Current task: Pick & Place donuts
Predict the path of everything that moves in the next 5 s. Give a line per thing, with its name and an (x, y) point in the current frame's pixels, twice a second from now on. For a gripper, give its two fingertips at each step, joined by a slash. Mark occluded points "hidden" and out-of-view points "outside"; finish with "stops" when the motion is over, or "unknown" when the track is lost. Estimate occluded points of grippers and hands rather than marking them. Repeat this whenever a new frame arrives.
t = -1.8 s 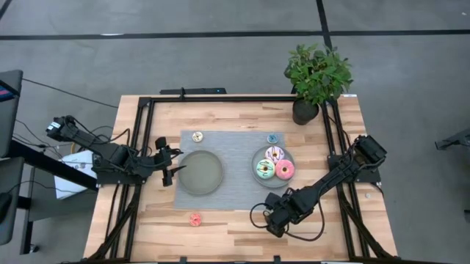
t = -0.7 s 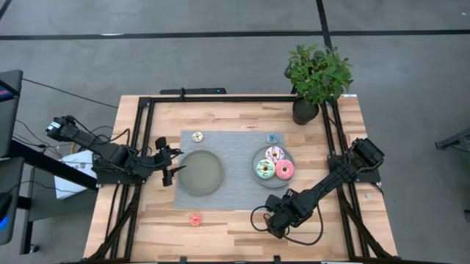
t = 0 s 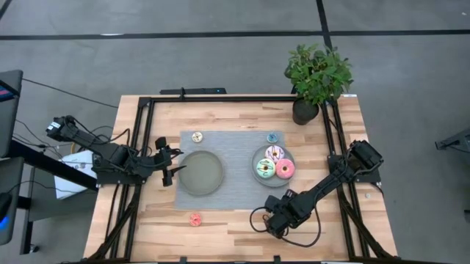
small green donut: hidden hidden hidden hidden hidden (249, 186) (235, 175) (221, 167) (207, 162) (201, 161) (201, 161)
robot's left gripper: (184, 153)/(186, 165) (184, 153)/(186, 165) (184, 153)/(186, 165) (185, 153)/(187, 166) (191, 164)/(190, 177) (191, 165)/(190, 178) (191, 164)/(190, 178) (191, 162)/(191, 175) (194, 161)/(194, 174) (194, 154)/(196, 167) (192, 149)/(196, 163)
robot's right gripper: (275, 221)/(281, 209) (275, 221)/(281, 209) (276, 218)/(280, 211) (277, 220)/(279, 214) (262, 216)/(263, 209) (249, 196)/(250, 189) (233, 181)/(234, 172) (223, 168)/(224, 158) (205, 165)/(205, 155) (201, 165)/(201, 156) (200, 165)/(200, 156)

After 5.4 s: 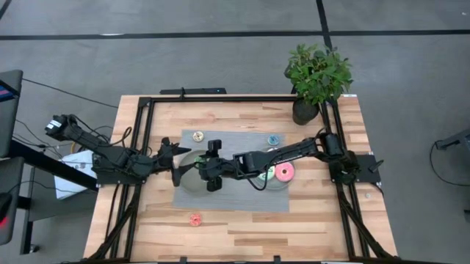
robot's left gripper: (192, 150)/(196, 163) (192, 150)/(196, 162) (192, 152)/(196, 161) (192, 152)/(196, 160) (195, 151)/(199, 158) (196, 153)/(199, 157) (197, 154)/(198, 157) (197, 155)/(198, 157) (196, 155)/(198, 157) (198, 159)/(200, 161) (204, 159)/(206, 161)
robot's right gripper: (200, 165)/(200, 156) (200, 165)/(200, 156) (199, 165)/(199, 156) (197, 165)/(197, 156) (196, 165)/(196, 156) (196, 165)/(196, 156) (196, 164)/(196, 155) (196, 168)/(196, 155) (209, 169)/(208, 154) (216, 169)/(215, 155) (219, 166)/(219, 152)

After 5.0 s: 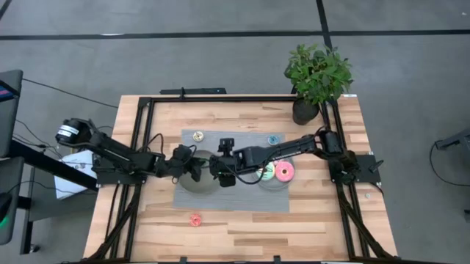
robot's left gripper: (204, 159)/(206, 161) (205, 160)/(207, 162) (204, 156)/(206, 159) (203, 156)/(205, 158) (203, 156)/(205, 159) (202, 154)/(205, 158) (200, 151)/(203, 154) (200, 142)/(204, 146) (187, 135)/(192, 138) stops
robot's right gripper: (219, 166)/(219, 152) (219, 166)/(219, 151) (219, 166)/(219, 151) (219, 166)/(219, 151) (218, 166)/(218, 151) (218, 166)/(218, 151) (218, 166)/(218, 151) (218, 166)/(218, 151) (222, 166)/(221, 151) (228, 165)/(228, 150) (247, 162)/(249, 147)

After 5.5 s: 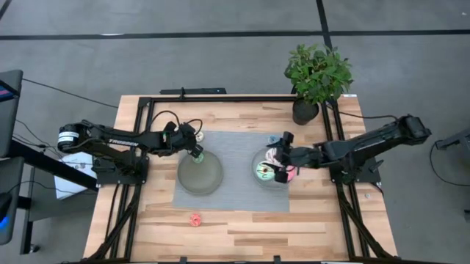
robot's left gripper: (192, 133)/(196, 137) (192, 133)/(196, 137) (194, 132)/(198, 136) (199, 135)/(202, 139) (204, 131)/(207, 135) (207, 132)/(209, 136) (197, 135)/(199, 139) (190, 136)/(193, 140) stops
robot's right gripper: (263, 162)/(266, 147) (274, 160)/(279, 145) (276, 157)/(281, 143) (274, 160)/(279, 146) (273, 161)/(278, 147) (274, 152)/(281, 139) (271, 137)/(281, 126) (272, 136)/(282, 125) (275, 138)/(285, 128) stops

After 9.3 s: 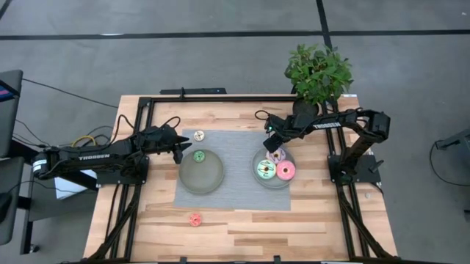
small blue donut: hidden (272, 136) (268, 135) (259, 140) (245, 150) (239, 154) (230, 157) (211, 158) (205, 156) (204, 153) (203, 152)
robot's left gripper: (190, 139)/(192, 143) (190, 139)/(192, 143) (190, 139)/(192, 143) (191, 138)/(193, 142) (194, 142)/(195, 146) (197, 147)/(197, 151) (198, 151)/(198, 156) (199, 155)/(198, 160) (199, 150)/(198, 158) stops
robot's right gripper: (276, 139)/(279, 136) (277, 138)/(278, 137) (275, 134)/(276, 134) (265, 138)/(266, 137) (246, 149)/(246, 149) (240, 152)/(241, 152) (230, 156)/(230, 155) (212, 156)/(212, 155) (208, 152)/(208, 152) stops

